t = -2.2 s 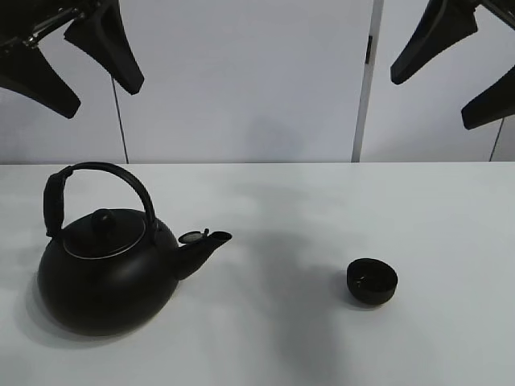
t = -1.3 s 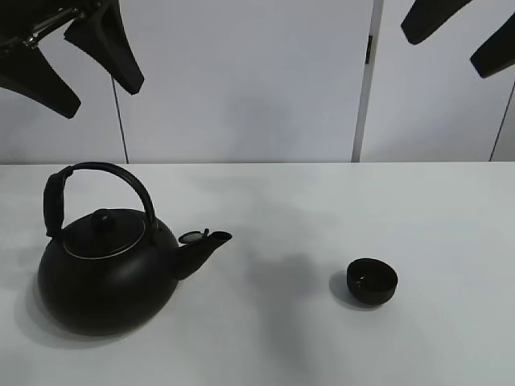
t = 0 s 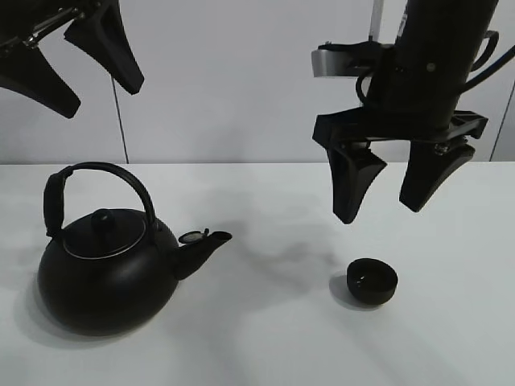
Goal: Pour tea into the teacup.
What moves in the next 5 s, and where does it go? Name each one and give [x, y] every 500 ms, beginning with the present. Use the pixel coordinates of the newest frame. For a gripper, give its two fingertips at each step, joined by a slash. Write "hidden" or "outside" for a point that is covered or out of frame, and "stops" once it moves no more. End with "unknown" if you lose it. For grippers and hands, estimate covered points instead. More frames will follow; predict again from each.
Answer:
small black teacup: [372, 281] [372, 281] [372, 281] [370, 279] [364, 253] [330, 240] [276, 281] [269, 286] stops
right gripper: [345, 220]/[413, 209] [342, 249]/[407, 234] [338, 278]/[402, 263] [341, 295]/[398, 281] [340, 270]/[388, 260] [305, 259]/[353, 247] [253, 305]/[299, 286] [246, 309]/[293, 291] [245, 313]/[298, 293] [242, 305]/[306, 284] [241, 283]/[310, 265]

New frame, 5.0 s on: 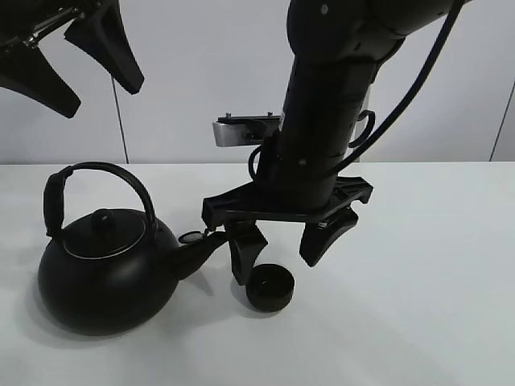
right gripper: [241, 283]/[310, 265] [274, 225]/[348, 222] [331, 189]/[406, 193] [384, 155]/[463, 165] [380, 153]/[459, 164] stops

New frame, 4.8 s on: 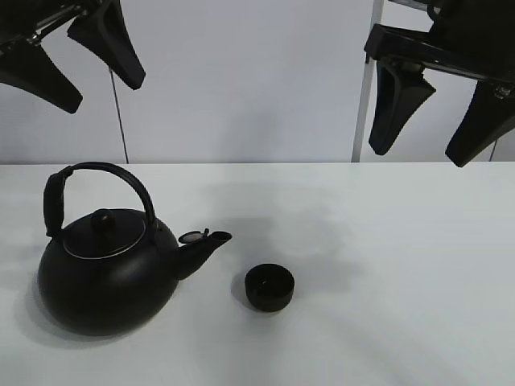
left gripper: [76, 107]/[139, 83] [82, 94]/[142, 74] [58, 2]/[105, 0] [5, 71]/[0, 44] outside outside outside outside [27, 164]/[19, 158] [85, 194]/[70, 187] [87, 217]/[68, 207]
right gripper: [377, 152]/[457, 163] [377, 152]/[457, 163] [377, 151]/[455, 162] [374, 147]/[451, 158] [367, 137]/[442, 149] [350, 106]/[419, 119] [340, 71]/[406, 86] [340, 78]/[407, 94] [344, 106]/[413, 124] [344, 112]/[415, 131] [344, 113]/[414, 131]

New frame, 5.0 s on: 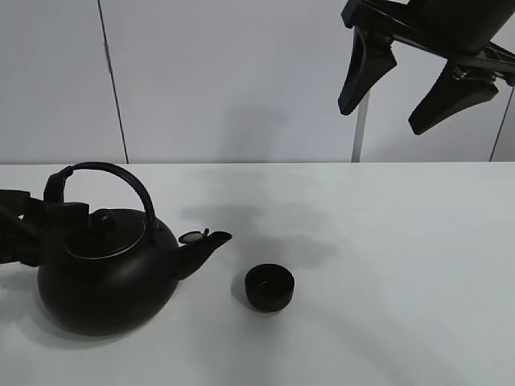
black teapot: [114, 260] [109, 259] [108, 260] [112, 213] [154, 195] [151, 193] [156, 214] [152, 221] [155, 225] [153, 226] [147, 232]
left gripper: [87, 217]/[68, 207] [79, 224]/[75, 195] [75, 229]/[78, 191] [79, 179]/[83, 140] [135, 157]/[132, 116] [146, 153]/[129, 116] [152, 177]/[130, 144] [150, 191]/[132, 149] [152, 201]/[142, 150] [149, 210]/[145, 150] [145, 219]/[146, 155]
right gripper: [344, 113]/[414, 131] [343, 110]/[413, 129] [340, 102]/[410, 122] [340, 102]/[409, 122] [349, 122]/[421, 140] [368, 134]/[441, 144] [368, 132]/[440, 141] [366, 130]/[439, 140] [367, 128]/[439, 136] stops

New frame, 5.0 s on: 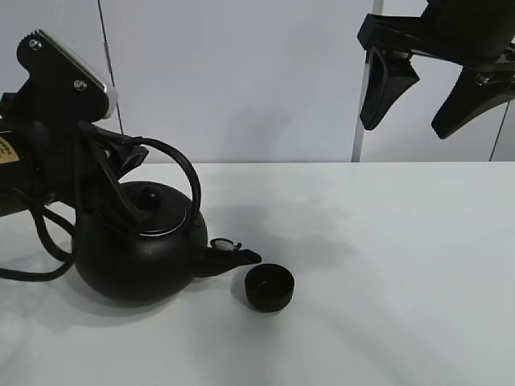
black teapot: [146, 233] [143, 236] [146, 234] [153, 231] [120, 247] [100, 259] [92, 270] stops
left gripper: [145, 220]/[146, 155] [143, 227]/[145, 157] [144, 220]/[143, 155] [143, 201]/[128, 158] [109, 212]/[85, 180] [85, 227]/[62, 192] [79, 233]/[64, 196] [59, 241]/[50, 211] [61, 192]/[44, 186] [61, 122]/[70, 112] [73, 85]/[120, 68]

